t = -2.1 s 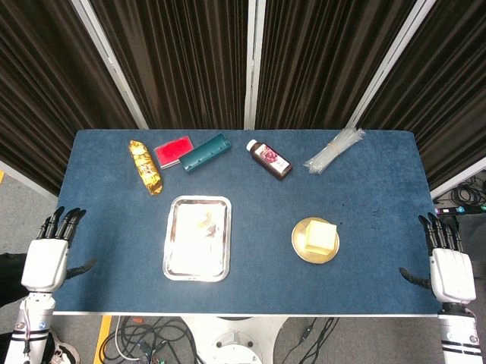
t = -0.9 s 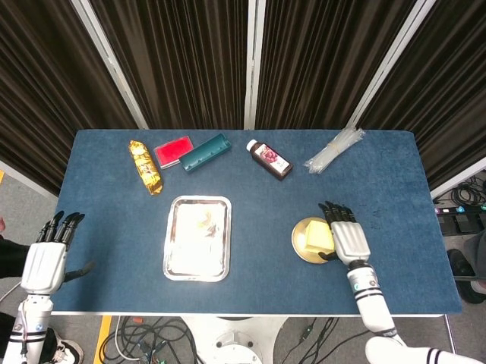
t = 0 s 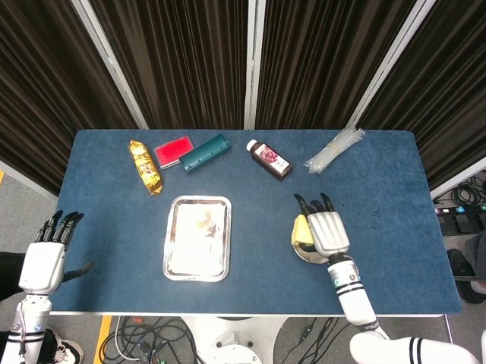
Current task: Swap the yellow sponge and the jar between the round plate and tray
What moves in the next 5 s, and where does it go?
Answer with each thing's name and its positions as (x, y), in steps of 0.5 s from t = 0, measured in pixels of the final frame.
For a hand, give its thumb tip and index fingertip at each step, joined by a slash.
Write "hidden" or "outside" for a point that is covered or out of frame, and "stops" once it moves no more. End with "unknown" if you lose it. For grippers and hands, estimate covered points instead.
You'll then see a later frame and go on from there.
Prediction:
yellow sponge: (307, 231) (271, 242) (264, 248) stops
clear jar with brown contents: (201, 221) (201, 221) (201, 221) (201, 221) (201, 221) (201, 221) (201, 220) (215, 215) (242, 209) (255, 208) (254, 206)
left robot hand: (93, 263)/(83, 215) (89, 265)/(77, 216) (90, 264)/(78, 214) (116, 254)/(112, 204) (159, 243)/(168, 195) (189, 241)/(206, 200) (199, 235)/(216, 205) (213, 230)/(230, 203) (238, 225)/(259, 199) (248, 221)/(272, 192) (225, 217)/(250, 178)
right robot hand: (300, 245)/(295, 195) (265, 257)/(249, 209) (269, 259)/(252, 212) (321, 249)/(318, 197) (387, 242)/(407, 187) (410, 241)/(439, 187) (418, 243)/(450, 190) (422, 244)/(455, 190) (429, 244)/(466, 193) (432, 244)/(472, 196) (413, 241)/(443, 188)

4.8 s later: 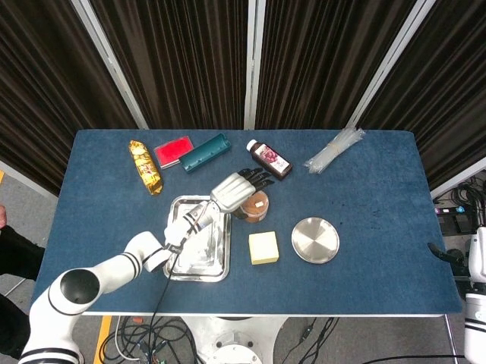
clear jar with brown contents: (254, 206) (254, 206) (254, 206) (254, 206) (256, 205) (263, 202) (301, 217) (315, 231) stops
left robot hand: (245, 218)/(273, 182) (188, 223)/(204, 178) (127, 249)/(125, 196) (113, 263)/(107, 211) (110, 264)/(102, 215) (110, 265)/(102, 216) (116, 265)/(108, 216) (120, 266)/(114, 216) (121, 266)/(116, 216) (150, 267)/(153, 216) (211, 270)/(230, 223)
right robot hand: (428, 243)/(465, 191) (383, 234)/(398, 180) (317, 221)/(306, 171) (279, 222)/(257, 179) (268, 224)/(242, 184) (269, 218)/(251, 185) (302, 232)/(291, 200) (317, 248)/(303, 214) (319, 252)/(305, 208) (341, 234)/(341, 183) (388, 213)/(414, 158)

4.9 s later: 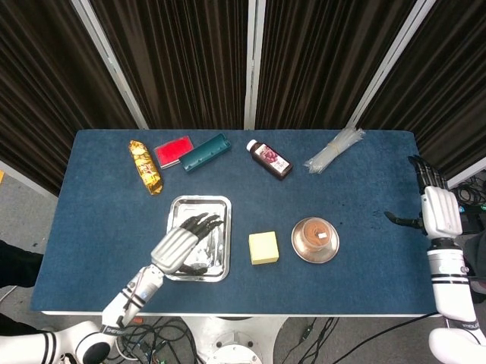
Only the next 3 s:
yellow sponge: (264, 248) (264, 248) (264, 248) (263, 248) (261, 249) (253, 243) (202, 222)
left robot hand: (207, 270)/(223, 222) (231, 272)/(256, 228) (249, 272)/(279, 232) (254, 270)/(282, 236) (260, 266)/(276, 247) (251, 262)/(269, 240) (206, 238)/(216, 216)
right robot hand: (385, 213)/(409, 158) (401, 212)/(432, 158) (412, 211)/(447, 158) (414, 212)/(449, 159) (414, 212)/(450, 159) (415, 212)/(451, 158) (411, 212)/(444, 159)

